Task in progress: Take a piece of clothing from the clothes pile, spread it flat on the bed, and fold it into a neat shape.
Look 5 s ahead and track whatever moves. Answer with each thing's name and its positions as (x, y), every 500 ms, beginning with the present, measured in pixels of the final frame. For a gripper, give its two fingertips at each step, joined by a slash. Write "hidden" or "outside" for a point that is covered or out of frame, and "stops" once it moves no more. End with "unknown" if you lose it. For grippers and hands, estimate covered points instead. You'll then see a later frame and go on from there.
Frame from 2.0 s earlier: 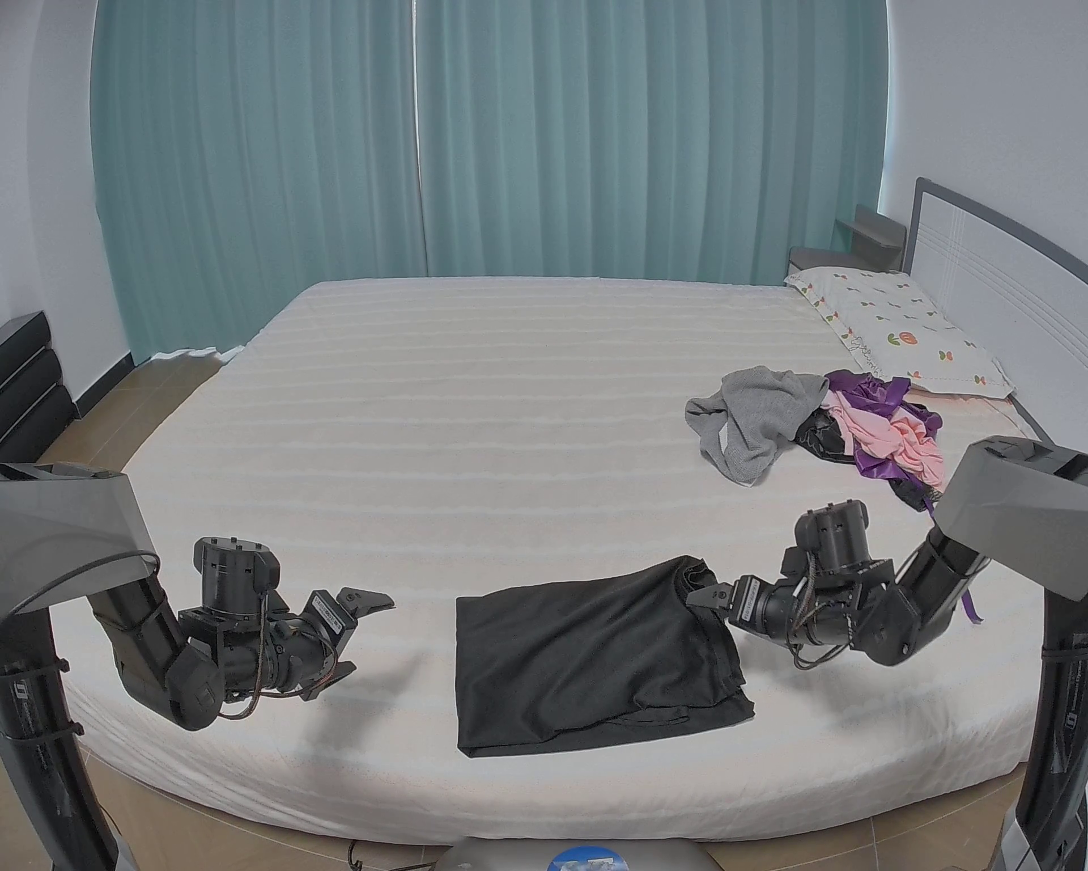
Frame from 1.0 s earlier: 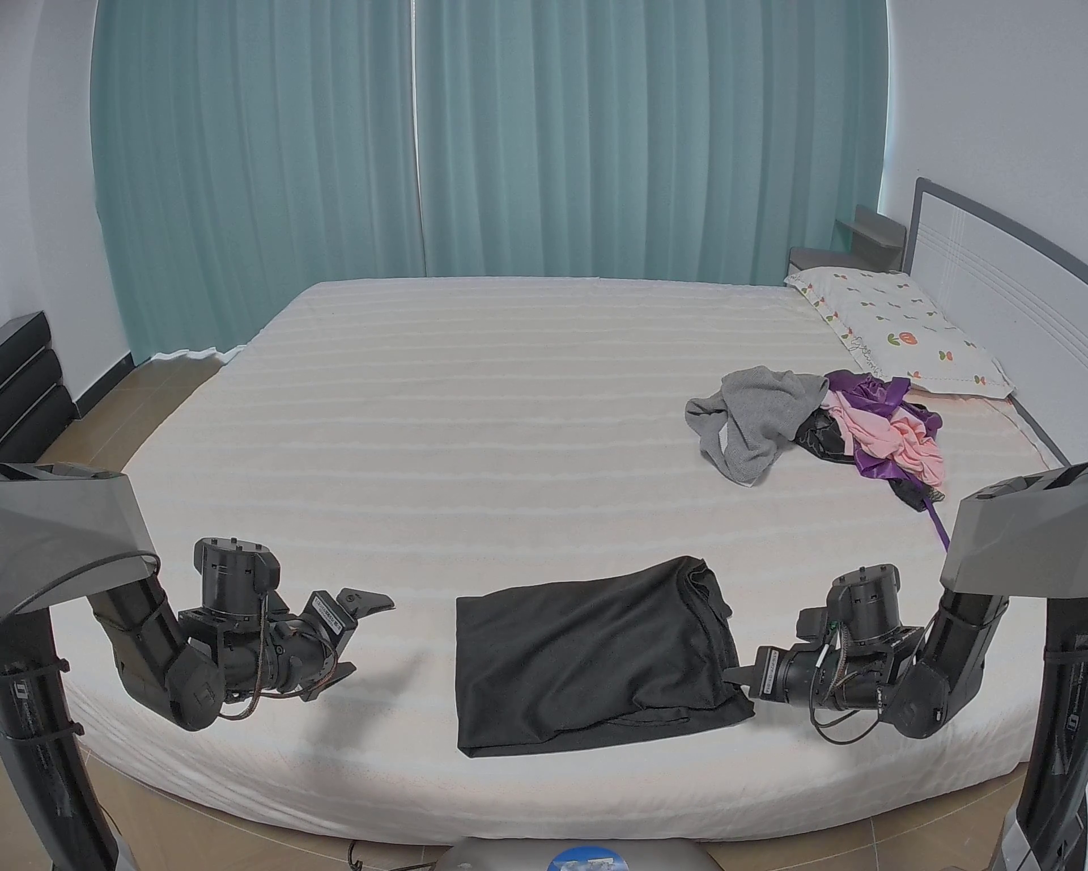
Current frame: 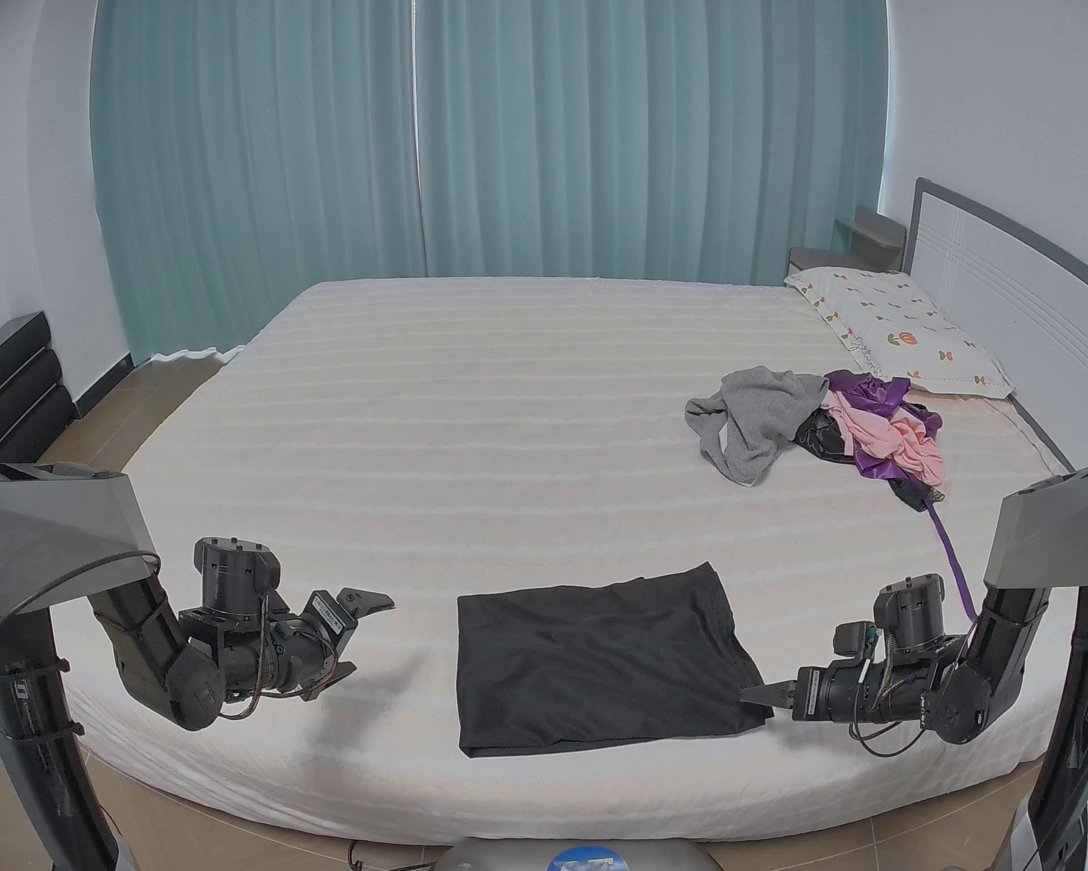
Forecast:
robot's left gripper: (354, 666)/(391, 605) (354, 666)/(391, 605) (353, 666)/(390, 605) (353, 666)/(390, 605) (354, 665)/(391, 604) (354, 665)/(391, 604) (354, 665)/(391, 604) (355, 663)/(392, 602) (383, 623)/(432, 577) (459, 615)/(517, 576) (464, 613)/(523, 575)
robot's right gripper: (745, 696)/(779, 699) (711, 600)/(761, 616) (666, 551)/(716, 575) (660, 550)/(710, 574) (665, 546)/(714, 570) (670, 554)/(710, 573) (701, 565)/(704, 566) (727, 560)/(729, 561) stops

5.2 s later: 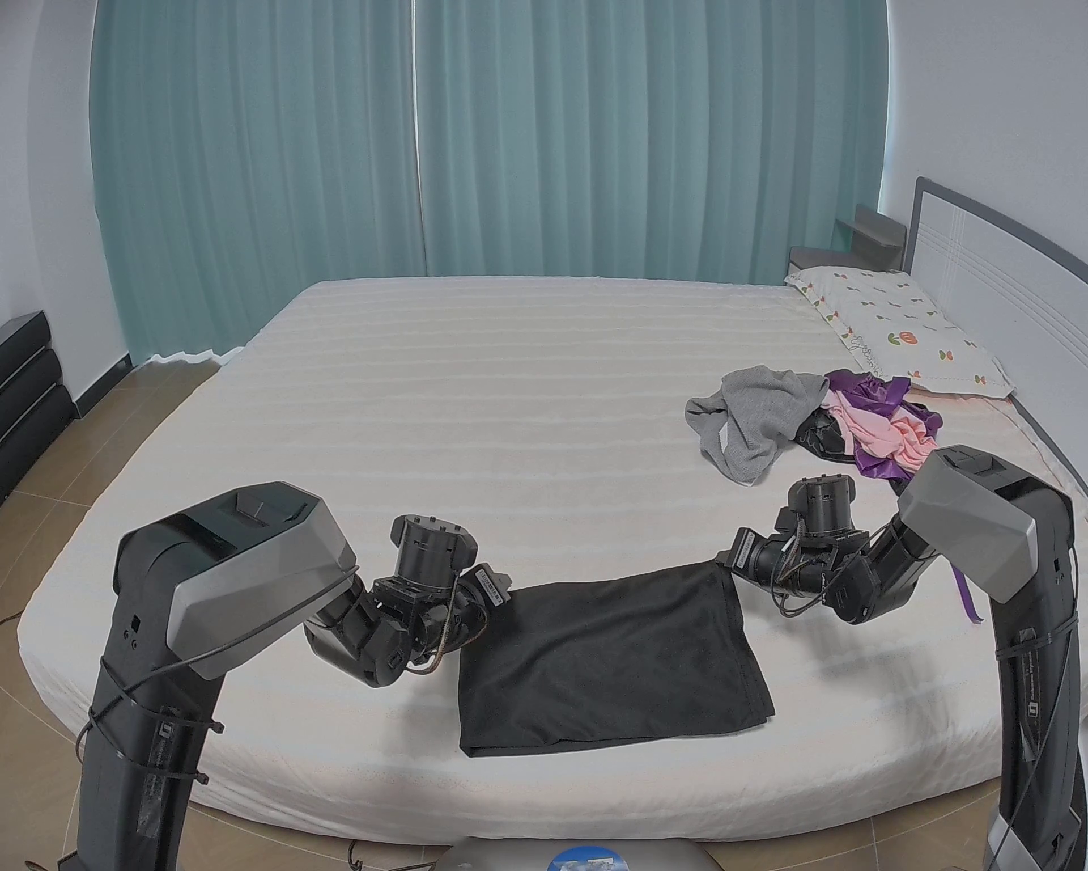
black folded garment: (612, 660) (609, 657) (607, 657) (605, 657) (605, 657) (605, 657) (607, 658) (606, 651) (606, 642) (605, 633) (568, 633)
robot's left gripper: (468, 607)/(506, 582) (466, 591)/(470, 588) (461, 588)/(468, 582) (422, 607)/(474, 558) (388, 644)/(428, 580) (382, 653)/(419, 588) (382, 655)/(418, 590) (382, 656)/(419, 591) (382, 667)/(421, 603) (382, 664)/(420, 601) (389, 647)/(427, 583)
robot's right gripper: (719, 560)/(722, 562) (722, 559)/(724, 561) (719, 552)/(722, 554) (711, 541)/(757, 576) (735, 659)/(786, 686) (736, 695)/(759, 704) (752, 714)/(755, 715) (742, 703)/(775, 716) (741, 668)/(789, 699) (773, 613)/(813, 654) (776, 597)/(812, 642)

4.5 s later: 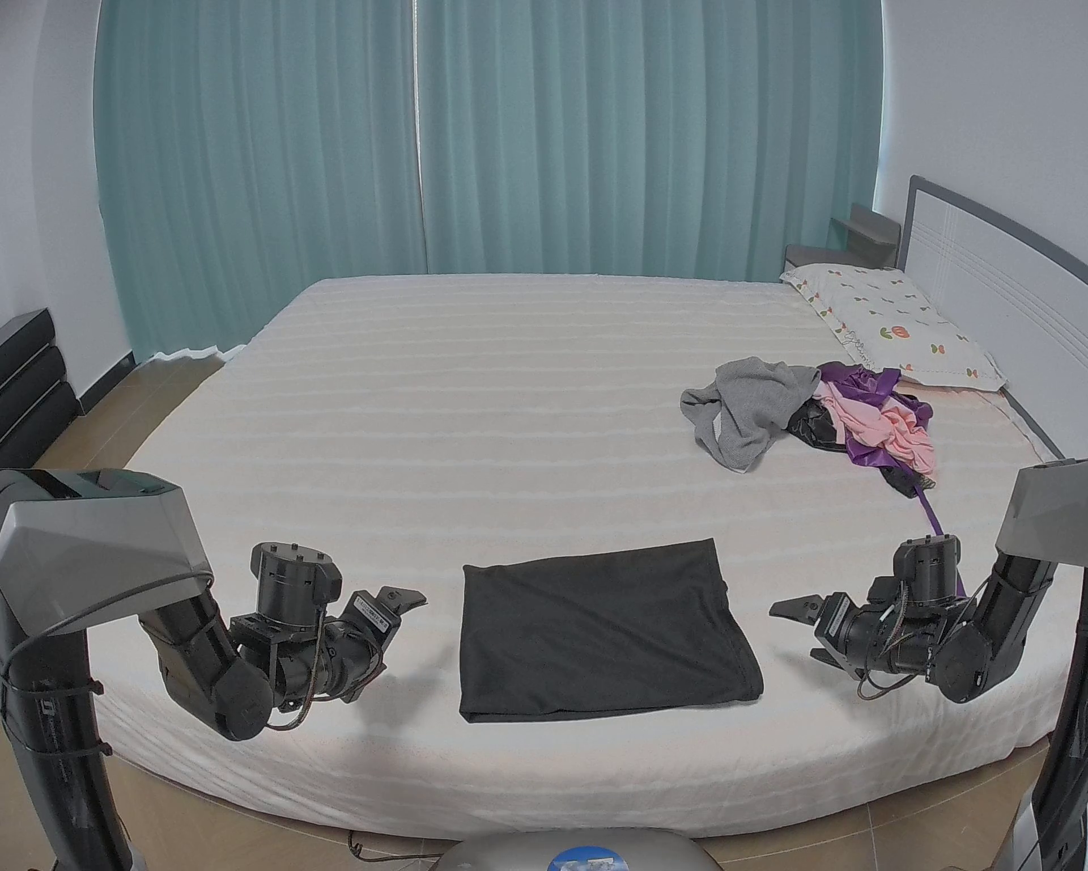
black folded garment: (605, 633) (568, 633) (538, 635) (534, 641) (533, 641) (531, 641) (527, 641) (522, 642) (516, 644) (506, 646) (503, 649)
robot's left gripper: (382, 664)/(420, 601) (389, 647)/(427, 583) (380, 644)/(434, 603) (381, 639)/(437, 604) (395, 637)/(425, 618) (400, 628)/(403, 626) (399, 629)/(403, 627) (388, 622)/(392, 619) (380, 619)/(383, 616) (368, 617)/(371, 614) (363, 615)/(367, 612)

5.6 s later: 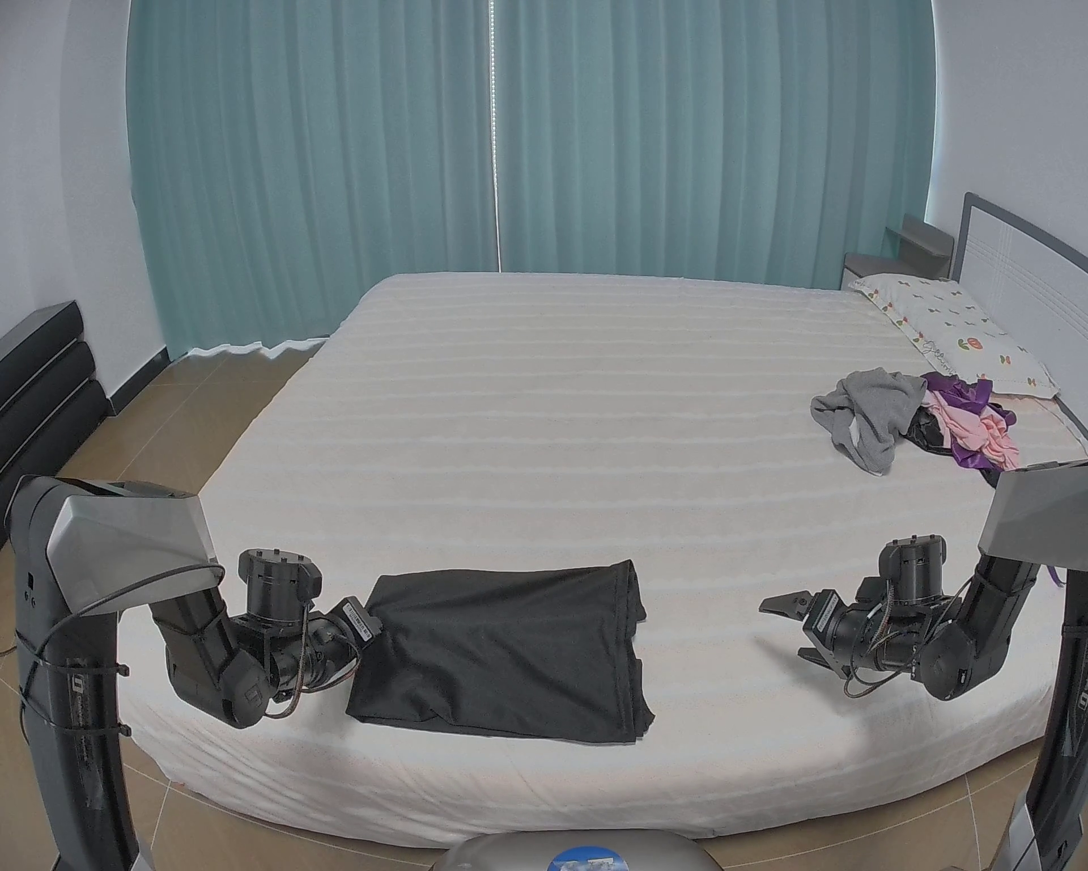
robot's left gripper: (366, 632)/(375, 624) (350, 653)/(394, 603) (339, 662)/(376, 603) (244, 611)/(280, 548) (123, 562)/(169, 511) (39, 610)/(84, 588) outside/(44, 706) (11, 696)/(78, 726) (50, 716)/(126, 766) stops
robot's right gripper: (763, 609)/(801, 653) (763, 611)/(801, 655) (762, 614)/(801, 657) (814, 547)/(859, 588) (934, 533)/(982, 550) (1005, 665)/(1057, 645) (1061, 706)/outside (1062, 692)/outside (1047, 707)/outside (1018, 737)/(1077, 692) (1018, 736)/(1078, 692)

